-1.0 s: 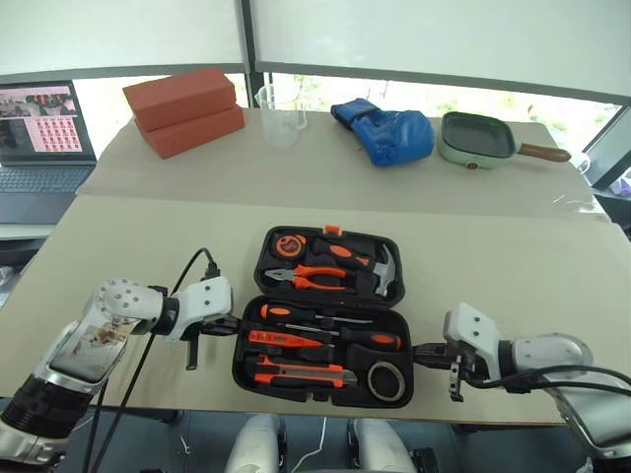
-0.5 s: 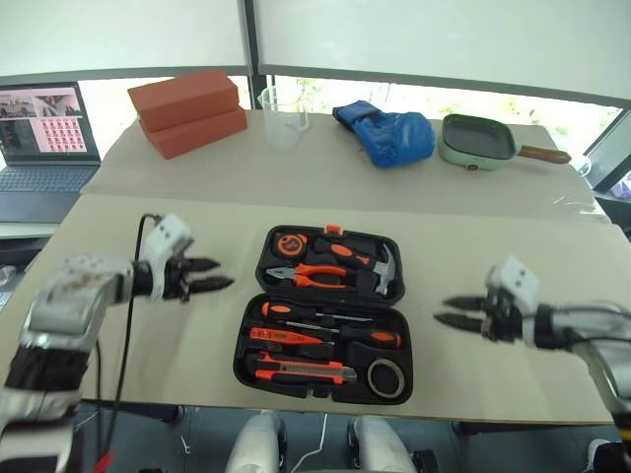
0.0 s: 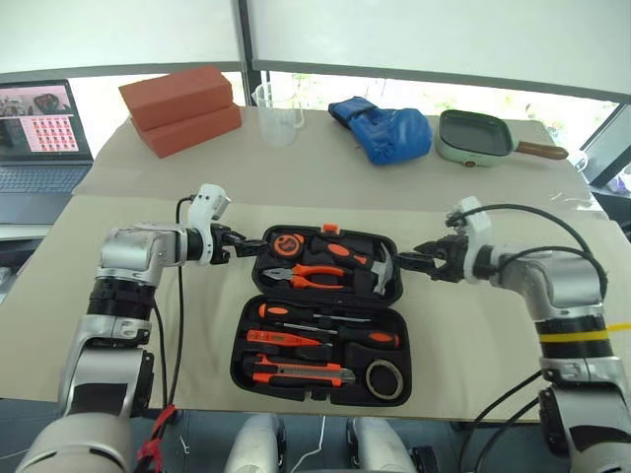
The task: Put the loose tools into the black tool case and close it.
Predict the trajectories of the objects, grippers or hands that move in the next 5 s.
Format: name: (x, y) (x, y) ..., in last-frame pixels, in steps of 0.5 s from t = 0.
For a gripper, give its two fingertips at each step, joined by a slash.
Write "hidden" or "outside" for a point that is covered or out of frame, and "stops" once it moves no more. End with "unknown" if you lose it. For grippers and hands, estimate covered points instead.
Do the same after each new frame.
black tool case: (324, 316) (322, 315) (327, 317) (337, 320) (333, 325) (333, 325) (332, 305) (330, 280) (341, 254) (338, 274) (338, 291)
left gripper: (268, 243)/(267, 248) (264, 234)/(263, 237) (260, 237)/(259, 240) (258, 243)/(258, 247) (259, 239)/(259, 244) (273, 261)/(273, 265) (265, 238)/(265, 242) (260, 211)/(260, 216) (258, 203)/(263, 210) (238, 233)/(254, 244) (203, 228)/(228, 250)
right gripper: (413, 248)/(394, 259) (392, 254)/(392, 258) (391, 251)/(391, 255) (394, 247)/(394, 251) (386, 248)/(386, 252) (386, 248)/(386, 252) (393, 236)/(393, 240) (400, 221)/(400, 226) (417, 210)/(413, 217) (427, 255)/(416, 265) (411, 345)/(405, 365)

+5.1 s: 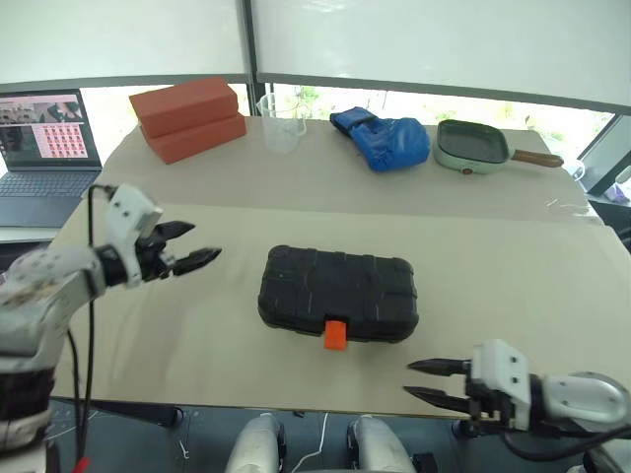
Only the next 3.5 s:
black tool case: (338, 295) (341, 294) (350, 290) (350, 290) (350, 290) (347, 288) (340, 282) (335, 278)
left gripper: (195, 226)/(222, 249) (283, 236)/(283, 240) (282, 272)/(281, 276) (319, 250)/(318, 254) (333, 282)/(331, 286) (335, 281)/(333, 285) (340, 280)/(338, 284) (343, 280)/(341, 284)
right gripper: (406, 366)/(402, 387) (385, 343)/(385, 347) (400, 305)/(400, 309) (397, 310)/(397, 314) (379, 330)/(379, 334) (374, 329)/(374, 333) (369, 314)/(369, 318) (370, 303)/(370, 306)

